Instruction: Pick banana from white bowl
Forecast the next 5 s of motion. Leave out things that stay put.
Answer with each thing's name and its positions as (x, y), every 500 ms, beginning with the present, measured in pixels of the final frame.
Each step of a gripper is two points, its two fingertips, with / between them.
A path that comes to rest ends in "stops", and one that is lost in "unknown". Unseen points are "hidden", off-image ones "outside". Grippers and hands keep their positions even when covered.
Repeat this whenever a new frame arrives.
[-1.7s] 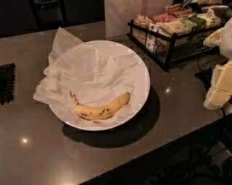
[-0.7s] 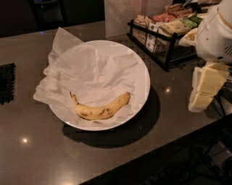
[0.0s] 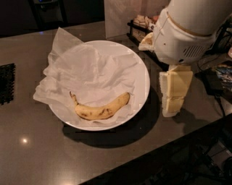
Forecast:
robot gripper: (141, 48)/(169, 115) (119, 48)/(149, 112) (105, 53)/(133, 111) (95, 61)/(119, 111) (86, 69)/(105, 112) (89, 85)/(97, 101) (94, 93)/(98, 98) (99, 97)/(102, 101) (104, 99)/(107, 103) (101, 87)/(112, 111) (100, 84)/(111, 113)

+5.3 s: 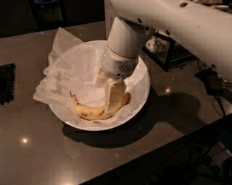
yellow banana: (101, 110) (101, 110) (101, 110) (101, 110) (101, 110) (100, 109) (99, 108) (100, 107) (101, 107) (99, 103) (90, 95)
robot gripper: (100, 85)/(109, 112) (98, 85)/(107, 111) (99, 87)/(107, 113) (101, 90)/(109, 115) (104, 92)/(111, 116) (106, 97)/(111, 113) (107, 100)/(111, 113) (108, 100)/(112, 114) (110, 100)/(113, 114) (108, 96)/(112, 110) (101, 86)/(105, 102)

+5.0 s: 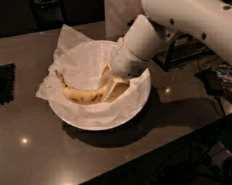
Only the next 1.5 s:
yellow banana: (90, 95) (83, 83) (86, 81) (91, 83)
robot gripper: (101, 86)/(105, 102) (95, 75)/(101, 91) (99, 72)/(105, 92) (104, 73)/(111, 96)

